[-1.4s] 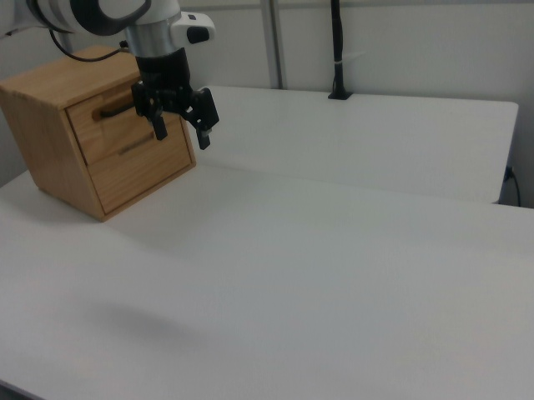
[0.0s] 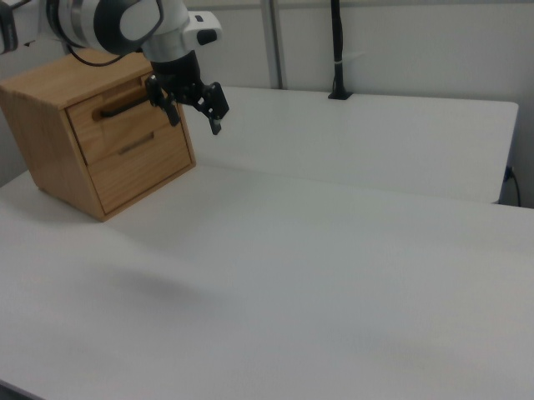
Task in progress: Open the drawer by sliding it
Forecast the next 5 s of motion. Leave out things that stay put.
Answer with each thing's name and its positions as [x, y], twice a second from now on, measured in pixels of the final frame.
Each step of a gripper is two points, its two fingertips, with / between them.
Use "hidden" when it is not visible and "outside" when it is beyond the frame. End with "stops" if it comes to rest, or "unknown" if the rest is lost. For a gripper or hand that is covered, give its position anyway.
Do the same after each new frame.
wooden drawer with black handle: [119, 115] [119, 115] [119, 115] [119, 115] [119, 115] [119, 115] [119, 115] [122, 115] [132, 116] [146, 120] [162, 125]
gripper: [217, 134]/[179, 127] [187, 128]/[162, 111] [163, 124]/[142, 103] [146, 116]/[133, 102] [137, 115]/[124, 100] [131, 110]/[127, 106] [131, 109]/[127, 106] [134, 109]/[130, 106] [149, 109]/[146, 105] [170, 111]/[166, 108] [197, 120]/[193, 118]

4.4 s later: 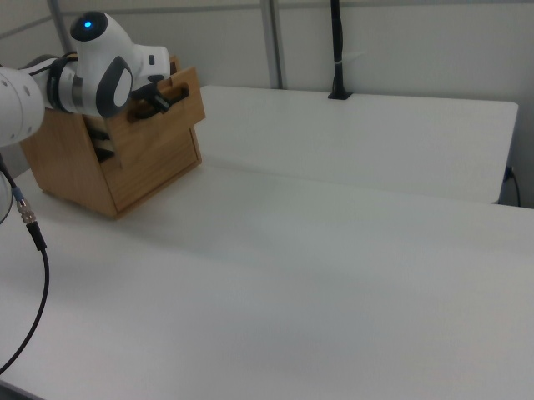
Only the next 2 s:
wooden drawer with black handle: [143, 118] [158, 124] [166, 129] [168, 133] [169, 135]
gripper: [165, 110]/[161, 107] [193, 118]/[189, 116] [206, 124]/[201, 123] [206, 129]/[201, 128] [210, 115]/[177, 105]

